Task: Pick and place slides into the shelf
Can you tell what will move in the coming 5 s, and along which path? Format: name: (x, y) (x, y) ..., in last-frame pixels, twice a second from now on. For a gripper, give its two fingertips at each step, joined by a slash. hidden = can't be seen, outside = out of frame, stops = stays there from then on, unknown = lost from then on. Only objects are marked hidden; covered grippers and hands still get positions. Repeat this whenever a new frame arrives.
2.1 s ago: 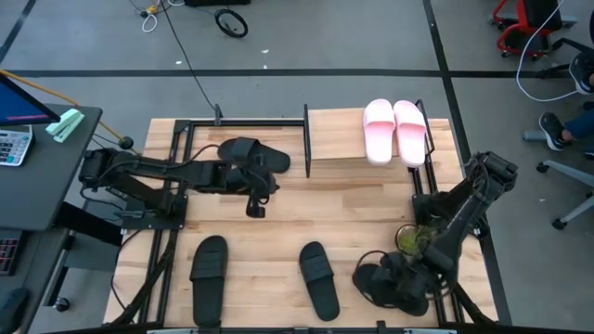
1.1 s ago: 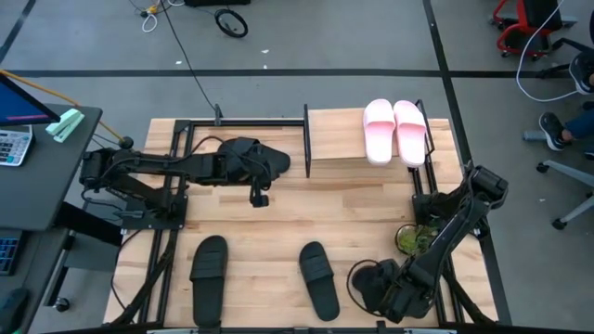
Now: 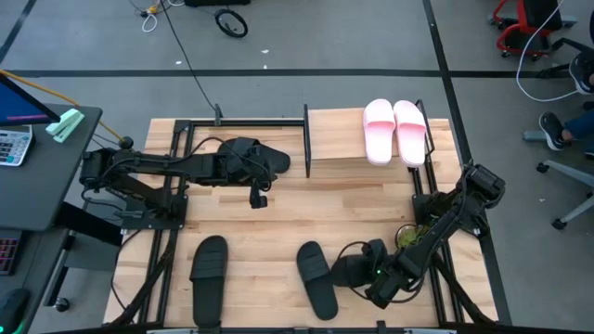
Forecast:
black slide sandal: (368, 273) (368, 272) (368, 272) (368, 272) (368, 272) (359, 257) (351, 229) (357, 176) (366, 137) (366, 122) (359, 122)
black slide sandal: (316, 280) (316, 280) (316, 280) (316, 280) (316, 280) (312, 276) (307, 272) stops
robot's left gripper: (277, 177)/(277, 178) (277, 177)/(277, 178) (277, 177)/(277, 178) (277, 177)/(277, 178) (276, 178)/(276, 178) (276, 178)/(276, 178) (275, 177)/(275, 178) (270, 167)/(271, 168) stops
robot's right gripper: (357, 269)/(363, 267) (366, 266)/(372, 264) (363, 268)/(369, 266) (363, 270)/(371, 267) (357, 272)/(366, 269) (356, 268)/(357, 268) (339, 234)/(339, 234) (339, 173)/(339, 173) (352, 131)/(353, 131) (349, 118)/(351, 118) (341, 119)/(342, 119)

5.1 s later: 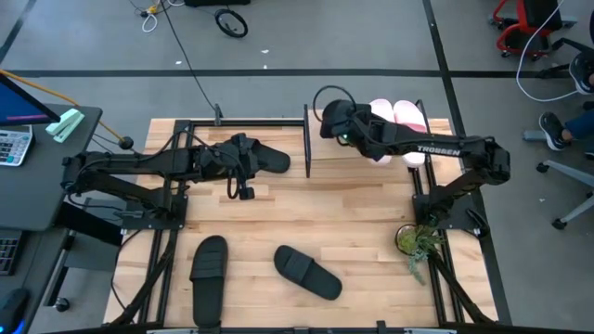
black slide sandal: (357, 122) (352, 125) (346, 127) (348, 133) (350, 138) (352, 144) (352, 144) (352, 144) (352, 144) (345, 141) (345, 141)
robot's right gripper: (342, 118)/(343, 118) (337, 121)/(340, 121) (331, 120)/(337, 120) (342, 133)/(348, 132) (348, 129)/(354, 125) (356, 176)/(359, 170) (374, 172)/(374, 165) (382, 164)/(381, 157) (381, 160)/(380, 152) (371, 157)/(370, 149) (375, 160)/(373, 152)

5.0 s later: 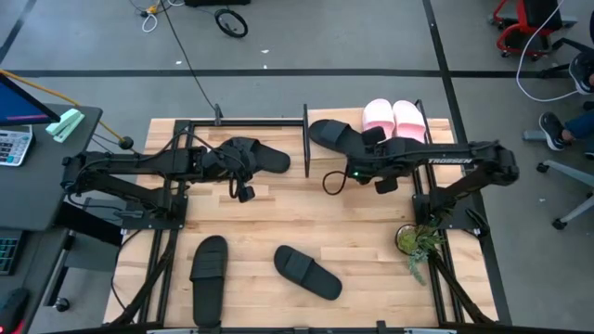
black slide sandal: (345, 141) (349, 135) (352, 129) (354, 129) (353, 128) (349, 130) stops
robot's left gripper: (262, 168)/(262, 169) (262, 168)/(262, 169) (262, 168)/(262, 169) (262, 167)/(262, 169) (262, 168)/(262, 169) (262, 168)/(262, 169) (261, 168)/(262, 169) (264, 181)/(264, 183) (264, 184)/(264, 185) (265, 189)/(265, 190) (279, 237)/(279, 243)
robot's right gripper: (375, 160)/(373, 152) (372, 158)/(372, 156) (365, 157)/(366, 156) (348, 161)/(348, 161) (355, 155)/(356, 154) (355, 159)/(358, 154) (352, 174)/(356, 169) (343, 246)/(343, 239) (346, 267)/(344, 260) (336, 265)/(334, 259) (333, 260)/(332, 254)

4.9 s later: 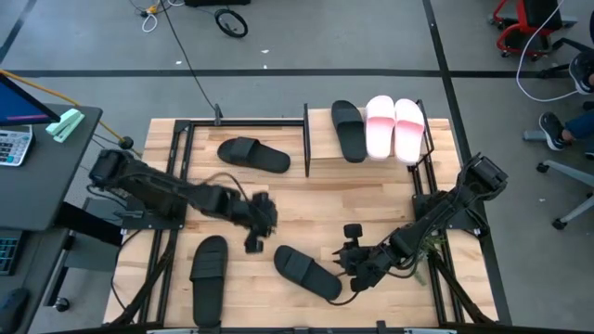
black slide sandal: (307, 272) (307, 272) (308, 273) (309, 276) (310, 277) (316, 274) (316, 253) (303, 244) (299, 253) stops
robot's left gripper: (276, 227)/(275, 232) (280, 255)/(280, 267) (289, 258)/(292, 270) (289, 267)/(291, 278) (294, 271)/(294, 282) (298, 275)/(298, 276) (298, 243)/(298, 244) (282, 240)/(282, 240) (284, 241)/(283, 244) (289, 221)/(286, 225) (276, 209)/(271, 213)
robot's right gripper: (333, 261)/(333, 254) (332, 259)/(332, 252) (331, 259)/(333, 253) (334, 262)/(335, 256) (332, 260)/(334, 255) (332, 260)/(334, 255) (333, 261)/(335, 256) (332, 260)/(334, 255) (324, 254)/(326, 248) (321, 292)/(319, 284) (323, 290)/(321, 285)

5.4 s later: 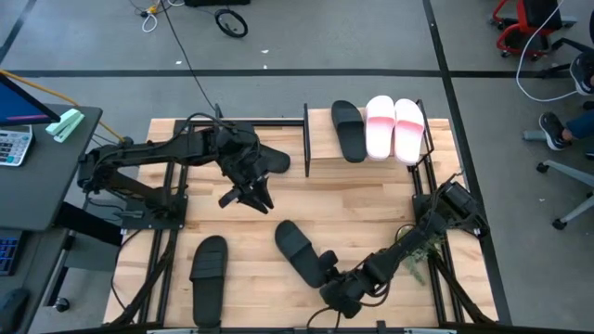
black slide sandal: (301, 253) (301, 251) (302, 248) (310, 198) (322, 143) (325, 130) stops
robot's left gripper: (272, 209)/(267, 213) (271, 209)/(266, 214) (276, 207)/(272, 212) (261, 220)/(257, 224) (232, 220)/(228, 222) (230, 222)/(227, 224) (230, 222)/(228, 224) (231, 222)/(228, 223) (230, 222)/(229, 223) (230, 222)/(229, 223) (224, 232)/(222, 233)
robot's right gripper: (323, 291)/(320, 286) (322, 283)/(319, 277) (319, 283)/(318, 282) (311, 243)/(311, 243) (317, 175)/(317, 175) (329, 167)/(329, 167) (327, 160)/(327, 160) (327, 159)/(327, 158) (329, 160)/(329, 154) (333, 166)/(334, 159) (325, 232)/(324, 225)

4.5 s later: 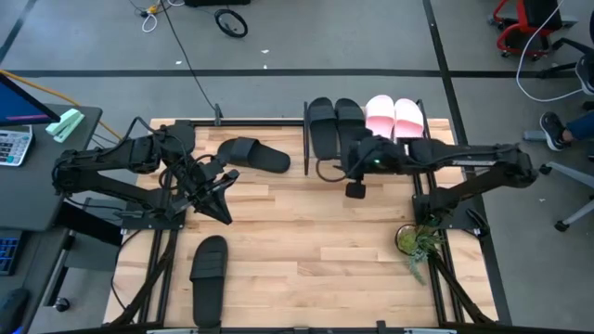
black slide sandal: (209, 281) (209, 281) (209, 281) (209, 281) (209, 281) (209, 266) (221, 252) (234, 238) (240, 237) (249, 237) (267, 238)
robot's left gripper: (230, 222)/(229, 223) (224, 232)/(222, 233) (232, 238)/(230, 242) (200, 277)/(200, 283) (203, 291)/(202, 296) (204, 269)/(204, 272) (234, 250)/(233, 252) (232, 240)/(228, 247) (238, 229)/(230, 237) (253, 228)/(250, 234) (271, 221)/(271, 221)
robot's right gripper: (333, 166)/(334, 159) (325, 232)/(324, 225) (321, 252)/(319, 245) (321, 252)/(319, 245) (319, 245)/(317, 238) (313, 229)/(312, 222) (312, 225)/(311, 218) (312, 226)/(311, 219) (313, 228)/(313, 221) (318, 244)/(317, 237) (318, 246)/(317, 239)

